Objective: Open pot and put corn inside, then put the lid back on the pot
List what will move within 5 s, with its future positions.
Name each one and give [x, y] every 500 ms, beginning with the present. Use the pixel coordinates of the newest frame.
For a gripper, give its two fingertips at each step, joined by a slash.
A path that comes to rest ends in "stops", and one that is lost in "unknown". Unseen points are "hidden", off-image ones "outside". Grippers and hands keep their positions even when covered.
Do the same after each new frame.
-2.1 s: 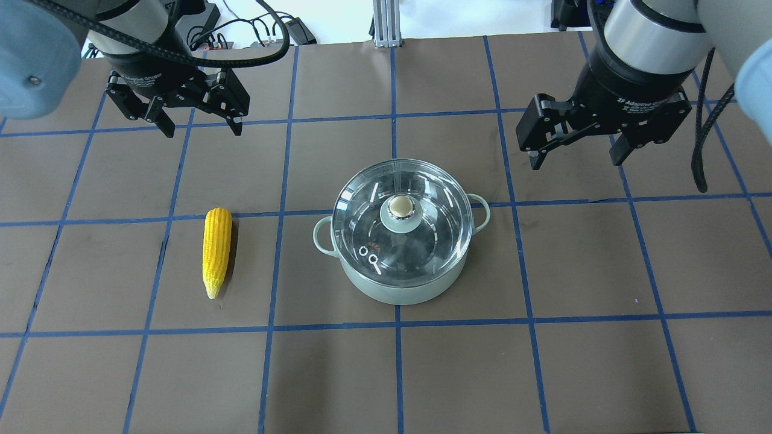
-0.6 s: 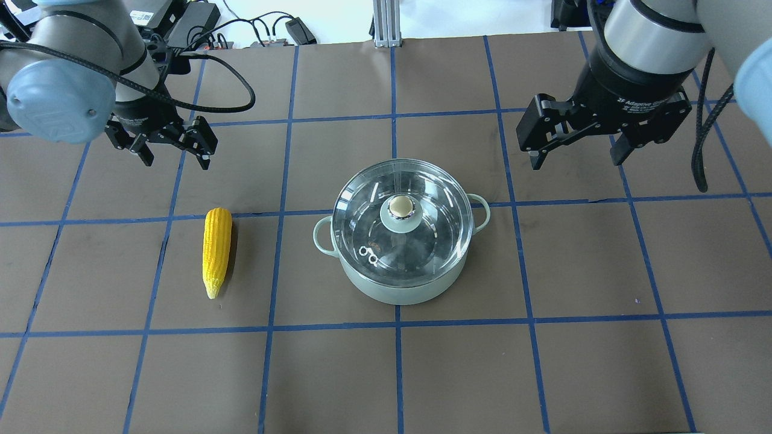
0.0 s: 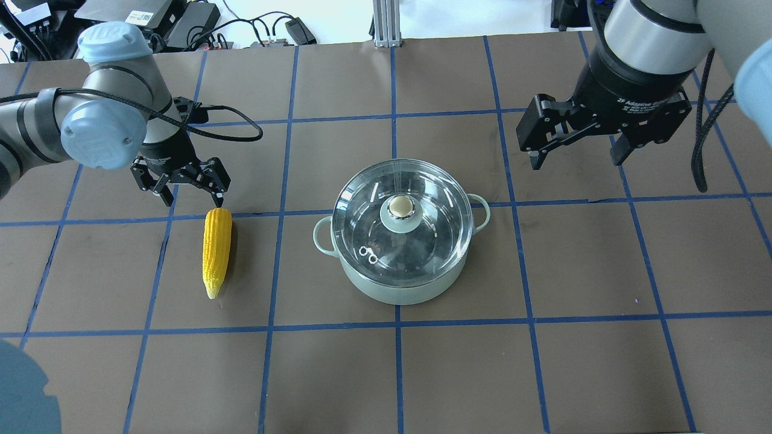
yellow corn cob: [216, 251] [216, 251] [216, 251] [216, 251] [217, 252] [209, 245] [187, 225] [166, 206] [182, 201] [208, 201] [231, 203]
robot's left gripper: [173, 204]/[218, 205] [171, 221]/[214, 216] [179, 224]/[220, 216] [194, 232]/[233, 222] [199, 237]/[235, 227] [206, 232]/[226, 226] [163, 202]/[187, 195] [139, 172]/[159, 168] [173, 170]/[192, 167] [198, 170]/[217, 168] [228, 170]/[248, 168]
robot's right gripper: [535, 165]/[609, 161] [535, 165]/[609, 161] [535, 165]/[609, 161] [535, 165]/[609, 162] [532, 165]/[604, 162] [481, 144]/[545, 146] [391, 169]/[446, 173] [377, 194]/[430, 197] [380, 206]/[431, 209] [377, 211]/[421, 214] [387, 214]/[415, 214]

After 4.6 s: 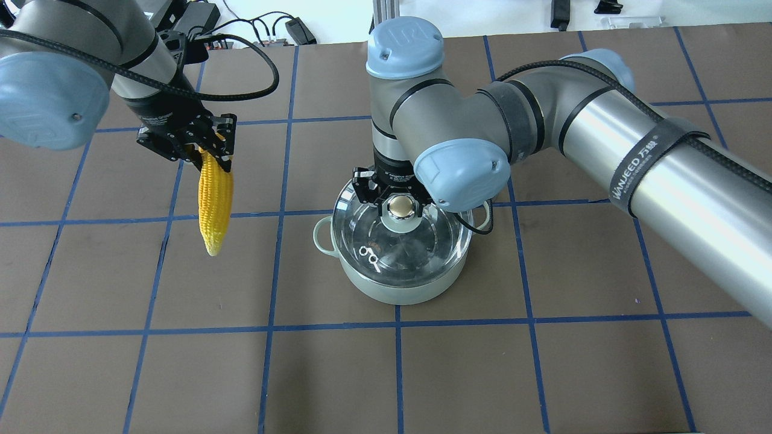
yellow corn cob: [215, 201] [237, 204] [259, 206] [289, 208] [335, 212] [382, 215] [399, 220] [401, 226] stops
glass pot lid with knob: [402, 221] [414, 209] [427, 198] [450, 189] [496, 184] [542, 179] [558, 179] [558, 181] [535, 184] [470, 188] [418, 194]
robot's left gripper: [208, 170]/[227, 168] [235, 171]/[254, 169] [260, 175]/[279, 173] [291, 176]/[309, 170] [355, 175]/[373, 168] [387, 191]/[404, 185] [388, 198]/[405, 193] [361, 198]/[406, 185] [318, 176]/[368, 170] [245, 151]/[296, 145] [163, 136]/[220, 135]
robot's right gripper: [381, 213]/[419, 214] [387, 213]/[415, 213] [404, 192]/[434, 192] [482, 159]/[517, 160] [542, 161]/[580, 160] [545, 165]/[582, 163] [545, 167]/[583, 166] [545, 168]/[583, 167] [536, 171]/[574, 169] [449, 176]/[482, 176] [393, 185]/[423, 185]

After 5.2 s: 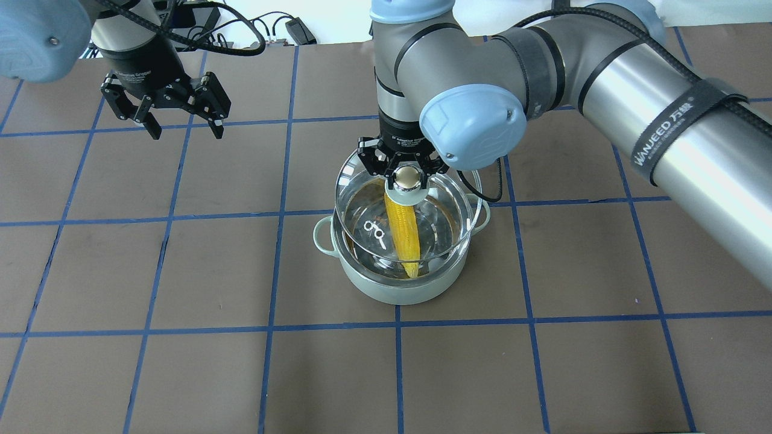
glass pot lid with knob: [408, 199] [406, 206] [404, 212] [402, 216] stops
robot's right gripper: [391, 189]/[420, 189] [393, 203]/[421, 201] [390, 205]/[418, 202] [387, 208]/[414, 204] [385, 211]/[413, 207] [386, 213]/[413, 209] [384, 215]/[412, 212] [383, 216]/[410, 212] [382, 215]/[410, 211] [382, 218]/[417, 212] [373, 215]/[425, 206]

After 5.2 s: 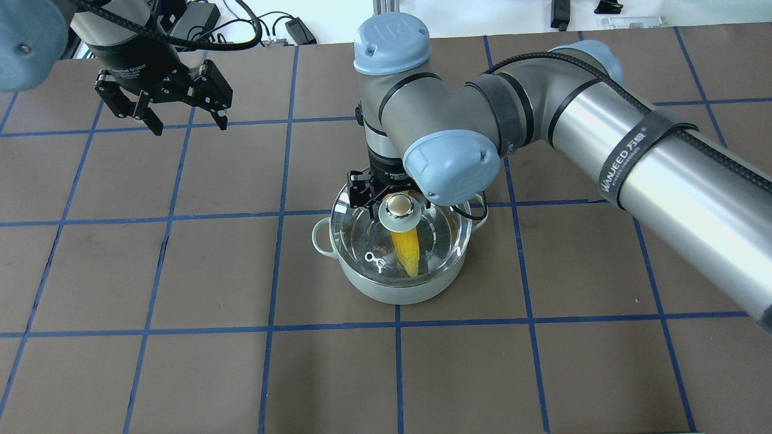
robot's right gripper: [373, 215]/[425, 206] [380, 213]/[420, 207] [425, 168]/[483, 165] [515, 137]/[584, 141] [524, 143]/[593, 146] [523, 143]/[593, 145] [522, 145]/[591, 146] stops

